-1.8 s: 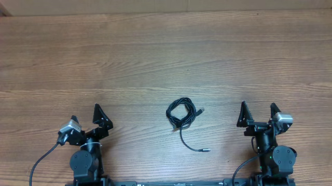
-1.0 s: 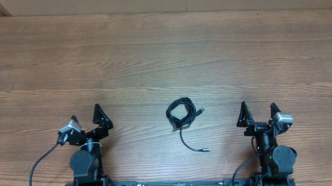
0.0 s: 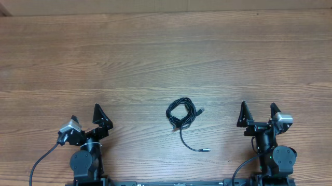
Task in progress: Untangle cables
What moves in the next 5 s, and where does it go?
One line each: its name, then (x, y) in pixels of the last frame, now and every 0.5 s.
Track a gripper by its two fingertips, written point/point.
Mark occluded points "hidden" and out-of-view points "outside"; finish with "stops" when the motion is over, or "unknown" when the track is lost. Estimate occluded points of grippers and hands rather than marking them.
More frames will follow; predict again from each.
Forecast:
robot's left gripper: (75, 116)/(97, 105) (75, 116)/(97, 105) (75, 116)/(97, 105) (75, 116)/(97, 105) (86, 113)/(108, 106) (87, 112)/(111, 107) (98, 114)/(121, 111) (96, 113)/(121, 109) (110, 115)/(132, 113) (115, 124)/(136, 121) (113, 124)/(134, 120)

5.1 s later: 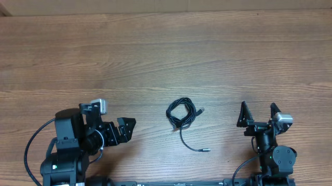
black coiled cable bundle: (183, 115) (183, 115) (183, 115) (183, 115) (183, 115) (183, 115) (175, 114) (163, 113) (156, 117) stops
robot's left gripper: (112, 124)/(134, 121) (111, 125)/(133, 121) (113, 128)/(133, 123) (125, 123)/(146, 121) (149, 116)/(167, 115) (157, 117)/(173, 113) (166, 115)/(168, 114) (147, 117)/(148, 117) (137, 126)/(146, 117) (136, 112)/(147, 110) (139, 122)/(144, 122)

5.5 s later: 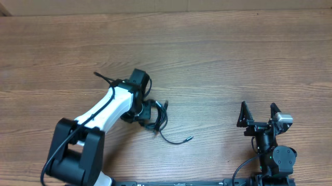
black coiled cable bundle: (157, 118) (157, 113) (159, 107) (159, 114) (159, 114) (160, 115) (161, 118) (160, 122) (161, 120) stops
robot's left gripper: (141, 119)/(141, 119) (139, 112)/(139, 112) (144, 108)/(145, 108) (150, 122)/(169, 108) (134, 105)/(152, 103) (142, 121)/(149, 121) (146, 119)/(147, 119) (145, 128)/(146, 128) (147, 119)/(148, 119) stops
robot's right gripper: (245, 102)/(271, 104) (244, 102)/(271, 104) (244, 102)/(271, 104) (244, 102)/(271, 104) (245, 102)/(271, 104) (244, 102)/(271, 104) (245, 102)/(271, 104) (245, 102)/(271, 104) (244, 102)/(271, 104) (233, 106)/(249, 105) (218, 120)/(221, 119)

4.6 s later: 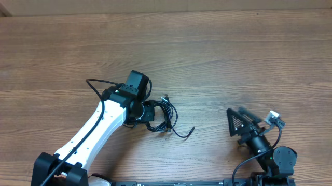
black coiled cable bundle: (162, 117) (162, 118) (167, 108) (168, 104) (169, 102) (166, 101) (168, 99) (175, 103) (179, 103) (182, 100) (179, 94)
robot's left gripper: (148, 119)/(148, 118) (147, 119)/(148, 119) (153, 105)/(153, 105) (154, 99)/(154, 99) (156, 101)/(157, 101) (148, 98)/(149, 98) (154, 98)/(155, 98) (164, 102)/(165, 102) (179, 108)/(179, 109) (176, 103)/(176, 103) (168, 98)/(168, 98)
robot's right gripper: (229, 109)/(239, 108) (217, 120)/(221, 121) (216, 114)/(224, 121) (180, 122)/(192, 121) (170, 120)/(175, 119) (168, 120)/(168, 120) (166, 108)/(166, 108) (176, 104)/(176, 104) (176, 101)/(179, 102) (174, 100)/(192, 106) (180, 108)/(198, 112)

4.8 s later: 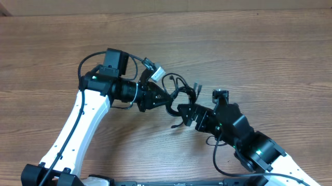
black coiled cable bundle: (182, 98) (175, 88) (173, 88) (171, 90) (174, 96) (184, 100) (185, 98) (175, 94) (170, 96) (175, 95) (181, 93)
robot's left gripper: (172, 99)/(172, 100) (168, 88)/(168, 88) (168, 86)/(169, 86) (161, 90)/(161, 90) (169, 98)/(169, 98) (178, 102)/(178, 102) (183, 107)/(183, 107) (172, 97)/(172, 97) (165, 96)/(165, 96) (171, 100)/(171, 100) (175, 94)/(175, 94)
robot's right gripper: (179, 107)/(198, 112) (181, 115)/(200, 120) (178, 115)/(188, 114) (177, 115)/(177, 115) (184, 107)/(184, 107) (180, 99)/(180, 99) (181, 96)/(182, 97) (177, 101)/(196, 106) (182, 108)/(201, 112) (188, 115)/(207, 123) (181, 101)/(188, 123)

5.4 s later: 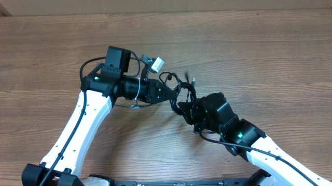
black coiled cable bundle: (181, 95) (182, 107) (184, 105) (186, 102) (187, 102) (185, 107) (184, 111) (182, 116) (179, 122) (176, 120) (173, 117)
robot's left gripper: (175, 94)/(175, 94) (152, 98)/(171, 97) (154, 109)/(172, 95) (154, 115)/(169, 92) (168, 98)/(172, 91) (163, 102)/(163, 102) (176, 92)/(176, 92) (176, 95)/(177, 95) (179, 102)/(179, 102) (162, 99)/(189, 102) (140, 94)/(165, 85)
robot's right gripper: (180, 107)/(180, 108) (188, 111)/(188, 111) (199, 104)/(199, 104) (204, 98)/(204, 98) (197, 102)/(197, 102) (197, 112)/(197, 112) (191, 120)/(191, 120) (188, 125)/(188, 125) (183, 130)/(183, 130) (184, 125)/(185, 125) (178, 119)/(179, 120)

